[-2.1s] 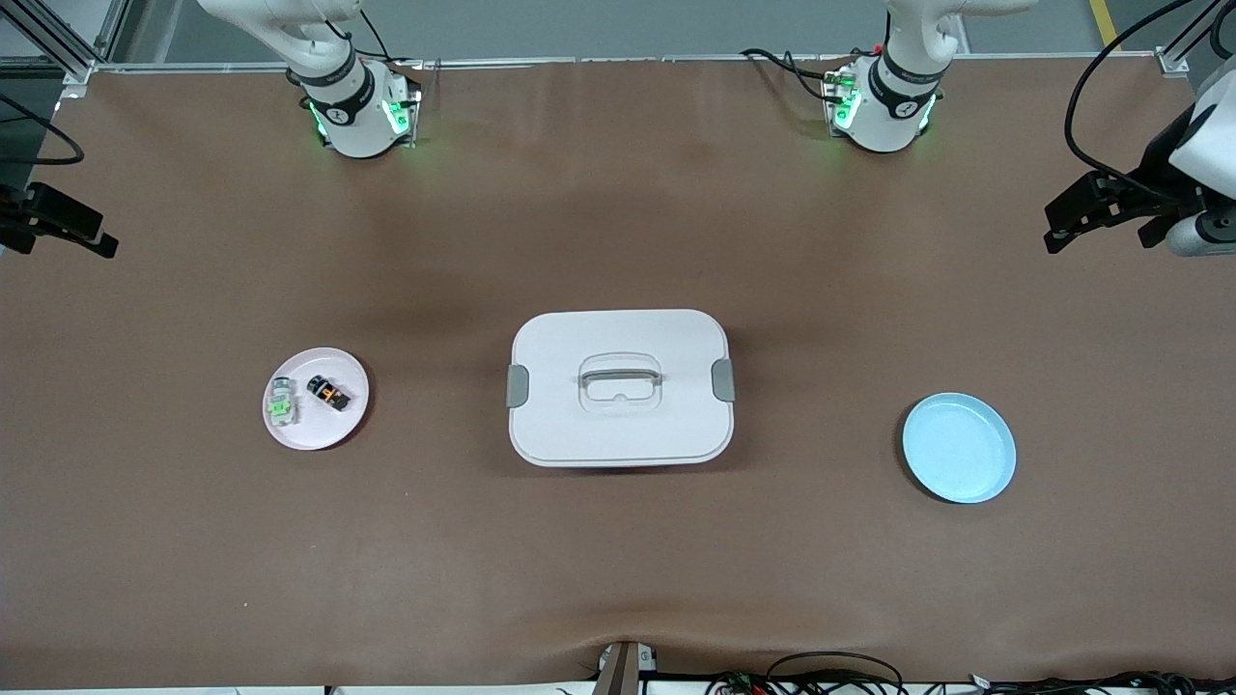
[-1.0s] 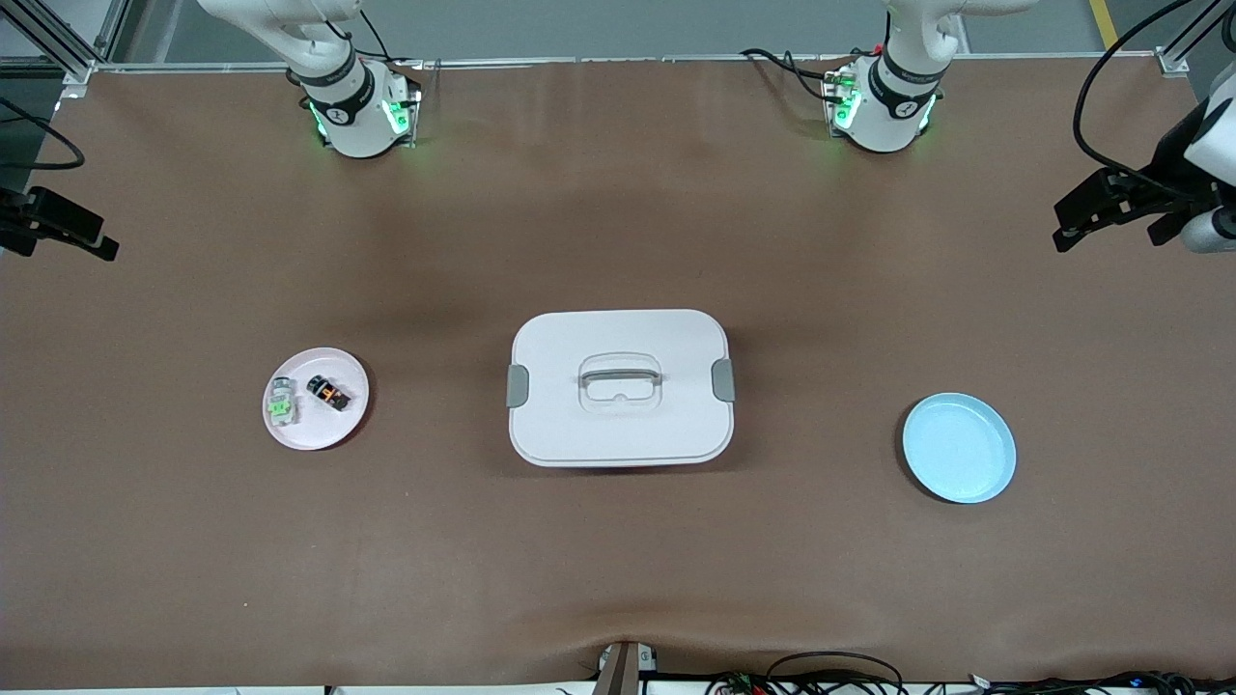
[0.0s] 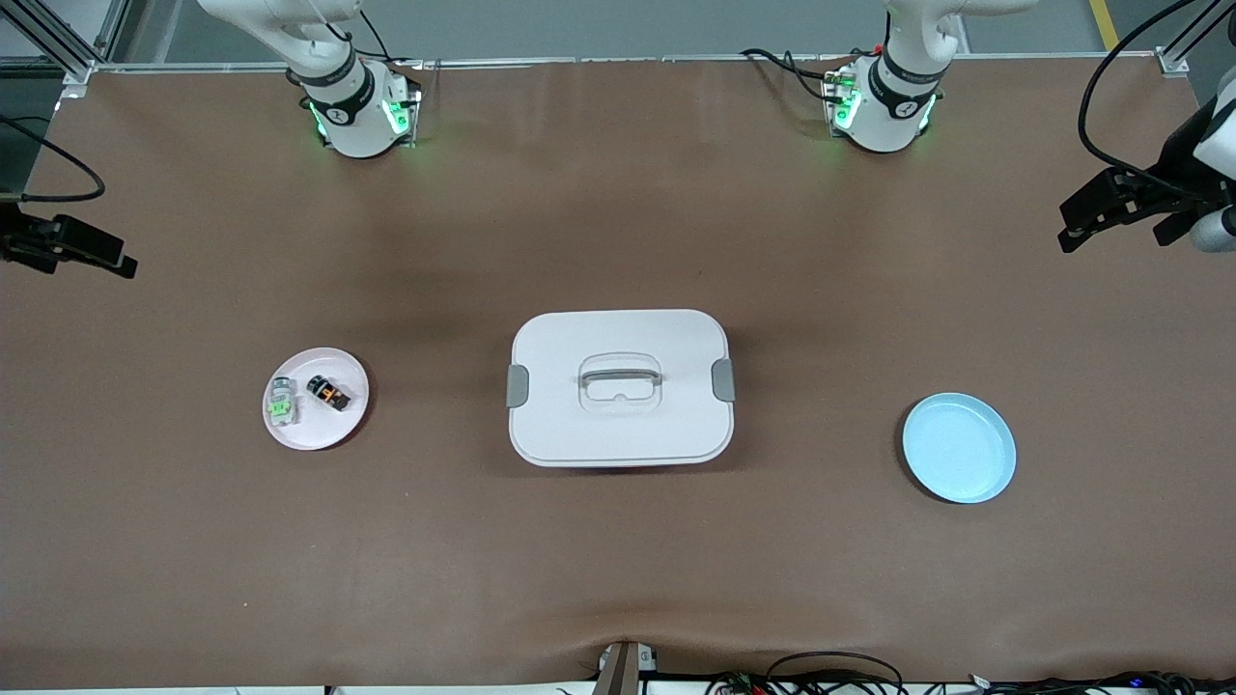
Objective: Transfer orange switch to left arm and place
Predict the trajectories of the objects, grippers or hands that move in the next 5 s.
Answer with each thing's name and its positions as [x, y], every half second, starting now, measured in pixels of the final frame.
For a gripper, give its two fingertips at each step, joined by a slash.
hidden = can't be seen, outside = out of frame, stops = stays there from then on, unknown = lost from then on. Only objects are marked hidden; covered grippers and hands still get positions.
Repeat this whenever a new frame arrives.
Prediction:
robot's left gripper: [1067, 245]/[1153, 239] [1062, 245]/[1148, 240] [1060, 247]/[1146, 242] [1060, 247]/[1146, 242] [1059, 247]/[1144, 242] [1058, 246]/[1144, 242] [1046, 244]/[1132, 241] [1037, 242]/[1123, 240] [1022, 248]/[1106, 247] stops
robot's right gripper: [59, 266]/[132, 270] [71, 282]/[145, 287] [116, 304]/[183, 317] [192, 319]/[243, 341] [246, 327]/[292, 354] [244, 337]/[286, 365] [254, 356]/[292, 385] [278, 376]/[314, 404] [293, 380]/[329, 407] [298, 379]/[336, 404] [302, 379]/[339, 404]

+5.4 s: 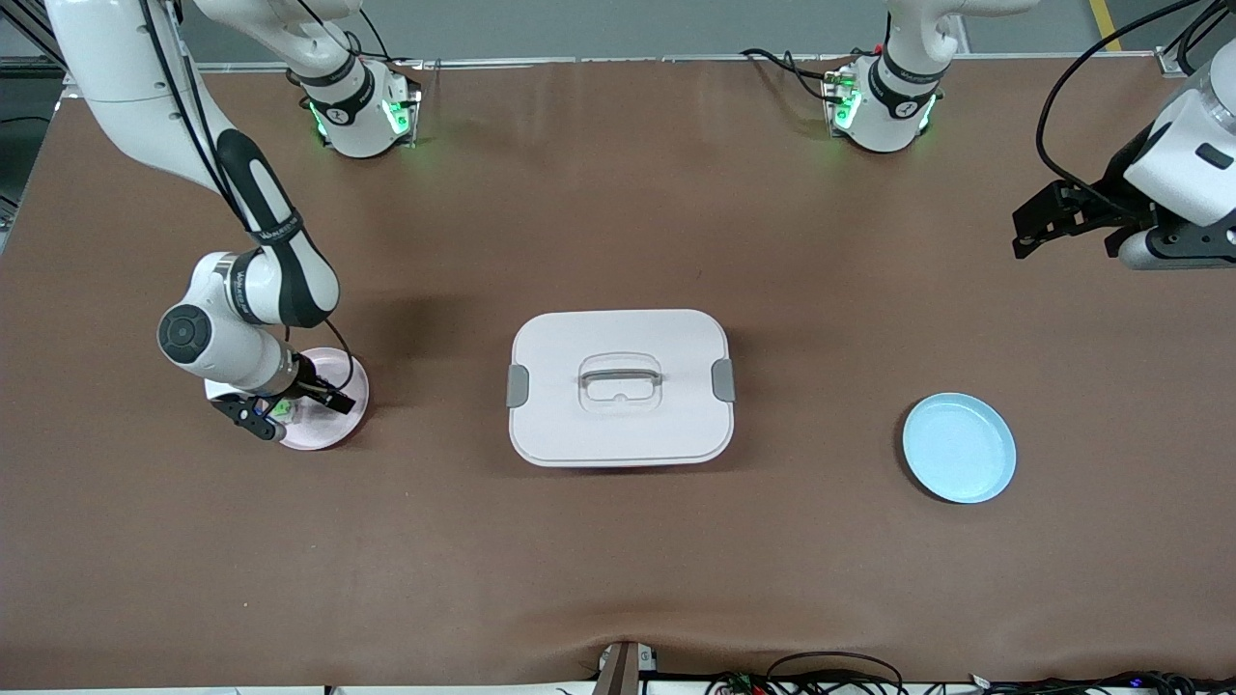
orange and black switch: [328, 392] [328, 392] [328, 392] [328, 392] [340, 394] [369, 399] [458, 404] [537, 406] [605, 388] [674, 371] [706, 353]
robot's left gripper: [1020, 250]/[1104, 250] [1020, 251]/[1104, 250] [1018, 253]/[1102, 252] [1018, 253]/[1101, 252] [1009, 256]/[1093, 257] [977, 257]/[1054, 263] [915, 247]/[988, 264] [886, 235]/[957, 257] [820, 253]/[888, 278] [737, 292]/[797, 316] [722, 314]/[773, 335]
robot's right gripper: [310, 380]/[347, 404] [310, 380]/[348, 404] [318, 383]/[346, 401] [320, 383]/[348, 402] [330, 378]/[355, 400] [354, 373]/[375, 401] [450, 374]/[468, 409] [540, 375]/[552, 416] [613, 364]/[621, 407] [681, 341]/[684, 388] [720, 328]/[720, 375]

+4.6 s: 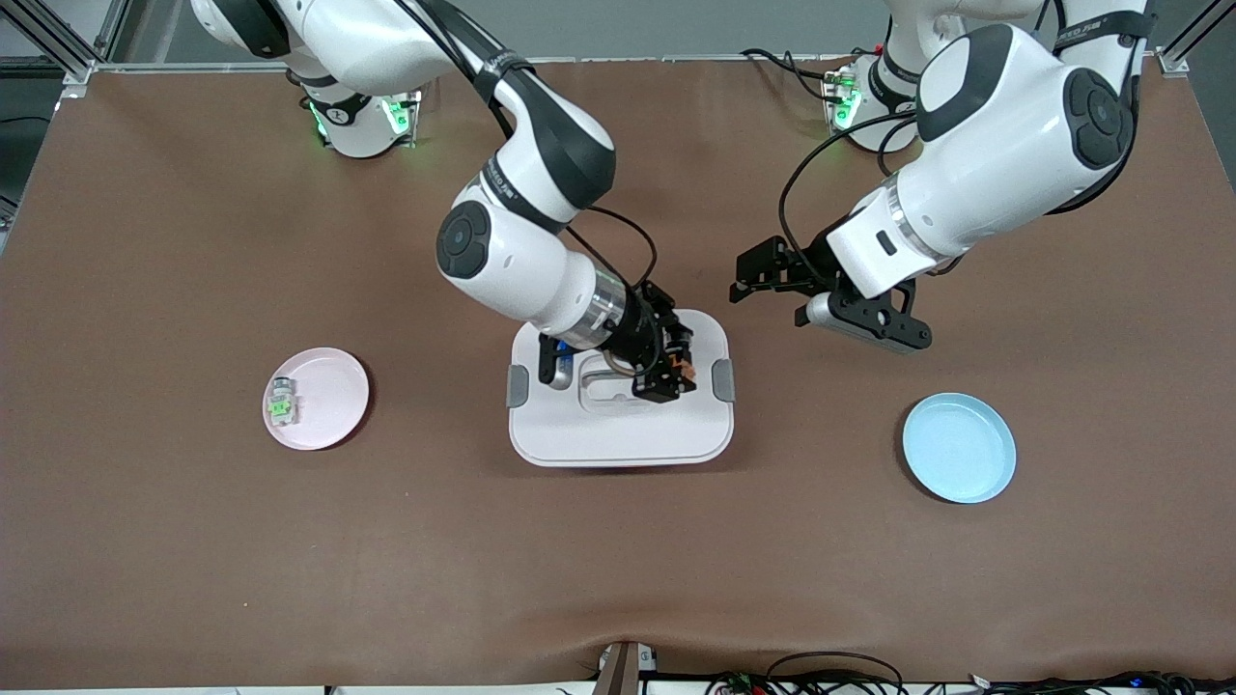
orange and black switch: [682, 369] [710, 350] [738, 332] [746, 326] [755, 327] [786, 345] [821, 364] [889, 392] [957, 420] [962, 438] [955, 442]
robot's left gripper: [734, 293]/[794, 316] [721, 317]/[771, 337] [730, 325]/[774, 346] [729, 327]/[756, 340] [731, 328]/[750, 337] [749, 336]/[767, 344] [813, 359]/[832, 365] [894, 388]/[915, 396] [963, 414]/[986, 425] [954, 433]/[970, 451] [949, 430]/[959, 450]
robot's right gripper: [688, 339]/[691, 386] [725, 326]/[725, 373] [753, 309]/[751, 358] [757, 306]/[754, 356] [758, 306]/[755, 356] [759, 301]/[755, 361] [758, 299]/[753, 366] [744, 304]/[746, 369] [692, 327]/[712, 386] [619, 364]/[656, 408] [526, 399]/[577, 424]

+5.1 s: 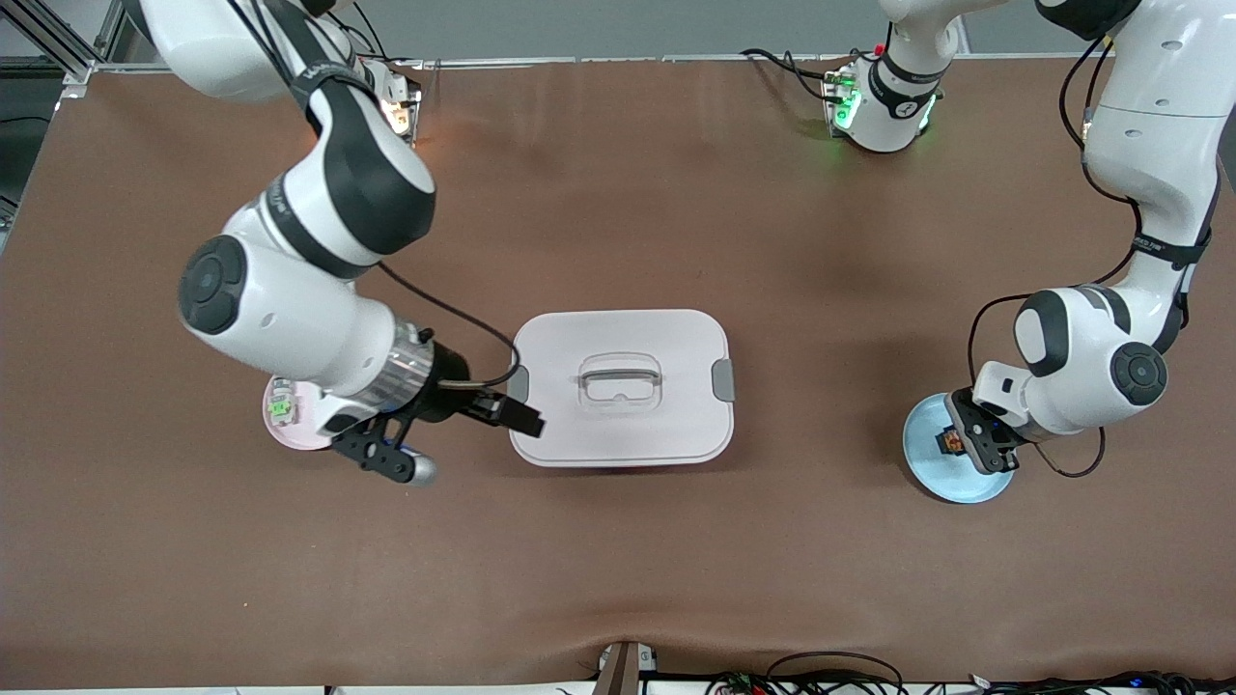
robot's left gripper: [949, 430]/[959, 451] [945, 427]/[974, 474] [961, 427]/[1014, 464] [998, 410]/[1063, 423] [1035, 363]/[1100, 359] [1073, 306]/[1146, 301] [1044, 253]/[1122, 251] [1020, 217]/[1099, 216] stops
robot's right gripper: [484, 410]/[539, 429] [382, 421]/[447, 421] [246, 409]/[316, 403] [164, 376]/[235, 371] [151, 362]/[220, 359] [147, 361]/[216, 360] [138, 361]/[208, 361] [114, 347]/[185, 359] [106, 331]/[180, 343] [99, 323]/[173, 336] [91, 312]/[167, 325]

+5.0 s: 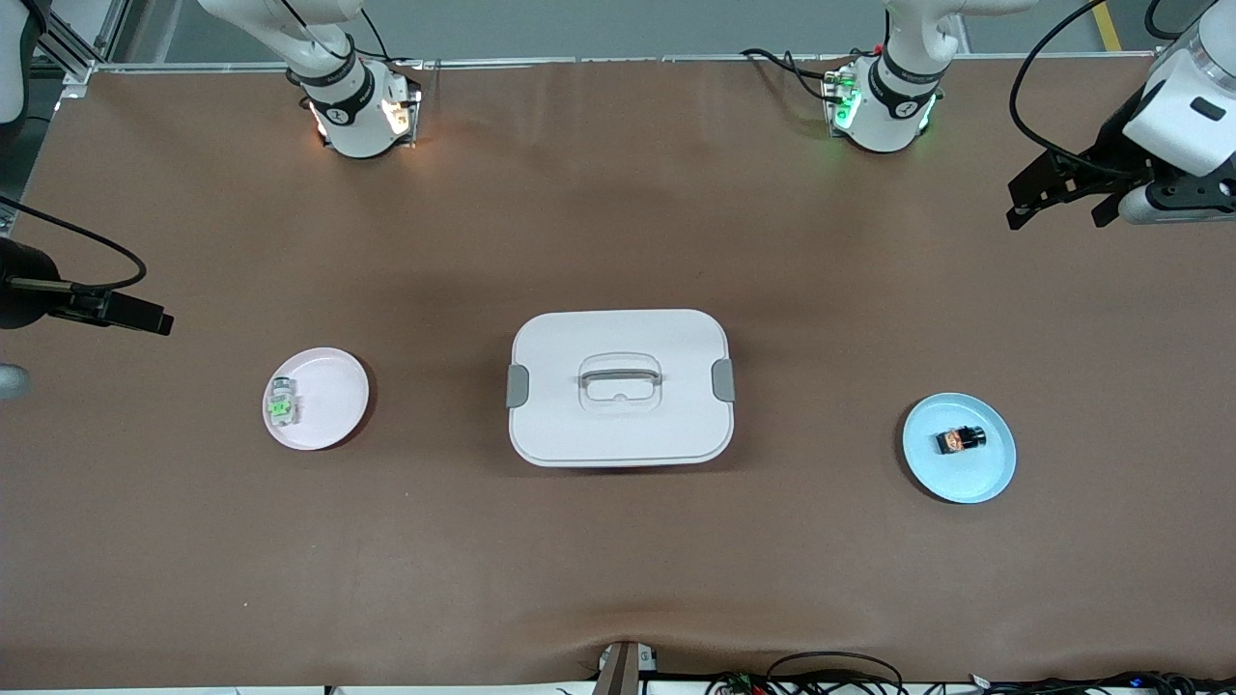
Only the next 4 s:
robot's left gripper: [1014, 223]/[1092, 221] [1014, 224]/[1091, 222] [1014, 224]/[1091, 222] [1014, 225]/[1091, 223] [1012, 228]/[1089, 227] [1007, 228]/[1085, 227] [1009, 226]/[1088, 229] [1024, 225]/[1108, 229] [1040, 217]/[1125, 221]
robot's right gripper: [91, 312]/[167, 325] [108, 307]/[184, 320] [101, 303]/[177, 314] [110, 292]/[184, 302] [94, 274]/[170, 284] [87, 268]/[163, 279] [82, 250]/[157, 260] stops

